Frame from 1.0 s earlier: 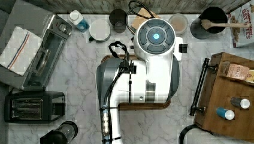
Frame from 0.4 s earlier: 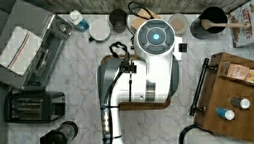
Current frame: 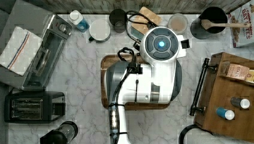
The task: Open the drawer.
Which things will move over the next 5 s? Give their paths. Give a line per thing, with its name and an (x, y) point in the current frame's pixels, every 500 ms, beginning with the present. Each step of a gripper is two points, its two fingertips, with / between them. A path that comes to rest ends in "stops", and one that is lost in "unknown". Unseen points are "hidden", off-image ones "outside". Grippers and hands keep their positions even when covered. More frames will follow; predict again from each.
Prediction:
gripper: (160, 62)/(142, 49) (181, 69)/(162, 61) (209, 79)/(192, 69) (219, 83)/(201, 73) (210, 81)/(193, 74) (211, 81)/(194, 75) (212, 80)/(195, 73) (208, 81)/(191, 74) (208, 83)/(192, 76) (205, 86)/(190, 78) (201, 87)/(186, 80)

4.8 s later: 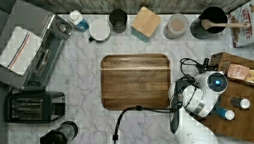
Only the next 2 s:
wooden drawer with black handle: (231, 94) (227, 93) (214, 90) (200, 87) (192, 85)
gripper: (202, 87)/(187, 79) (198, 88)/(184, 81) (185, 84)/(171, 76) (165, 78)/(151, 71) (162, 79)/(149, 70)

